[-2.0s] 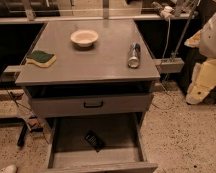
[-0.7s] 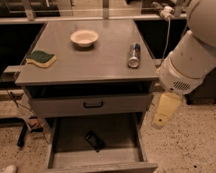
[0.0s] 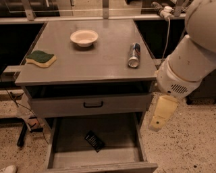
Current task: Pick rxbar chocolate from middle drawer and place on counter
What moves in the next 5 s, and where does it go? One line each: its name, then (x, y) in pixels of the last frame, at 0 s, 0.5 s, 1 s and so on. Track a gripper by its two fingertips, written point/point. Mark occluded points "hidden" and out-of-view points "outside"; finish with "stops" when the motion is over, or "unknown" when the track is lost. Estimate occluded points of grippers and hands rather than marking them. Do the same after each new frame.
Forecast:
robot gripper with yellow fingers: (153, 129)/(159, 79) (129, 140)/(141, 99) (111, 145)/(126, 110) (110, 146)/(125, 111) (108, 152)/(124, 120) (106, 159)/(123, 130) (104, 160)/(123, 135) (98, 160)/(117, 135) (91, 154)/(111, 132) (88, 151)/(108, 131) (86, 152)/(106, 132)

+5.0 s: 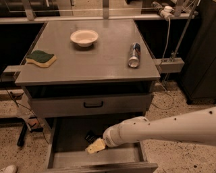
robot gripper with yellow fingers: (86, 152)/(106, 132) (84, 149)/(105, 131) (81, 152)/(102, 133) (78, 155)/(99, 136) (77, 155)/(99, 136) (78, 154)/(99, 136) (78, 153)/(100, 135) (79, 152)/(101, 135) (82, 151)/(102, 135) (84, 149)/(102, 135) (86, 145)/(100, 136)

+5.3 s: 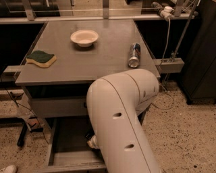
black rxbar chocolate bar: (94, 140) (95, 139) (96, 139) (96, 139) (96, 138) (98, 134) (99, 132) (100, 130) (104, 129) (107, 126) (107, 124)
robot gripper with yellow fingers: (88, 143)/(99, 137) (90, 142)/(100, 137) (91, 142)/(100, 136) (92, 142)/(100, 136) (92, 141)/(100, 135) (94, 137)/(103, 132) (94, 135)/(104, 129) (95, 133)/(105, 127) (100, 132)/(110, 125) (102, 131)/(113, 123) (102, 129)/(113, 121)

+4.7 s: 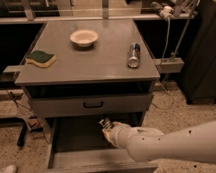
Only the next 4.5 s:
black rxbar chocolate bar: (108, 125) (105, 122) (101, 115) (96, 105) (90, 90) (86, 76) (86, 63) (83, 61) (81, 63) (80, 63)
robot gripper with yellow fingers: (103, 130)/(114, 123) (100, 128)/(112, 120) (96, 122)/(109, 112) (91, 112)/(104, 101) (86, 97)/(99, 86) (82, 83)/(96, 72) (83, 70)/(95, 59) (79, 66)/(89, 58) (77, 67)/(87, 59) (77, 67)/(86, 59)

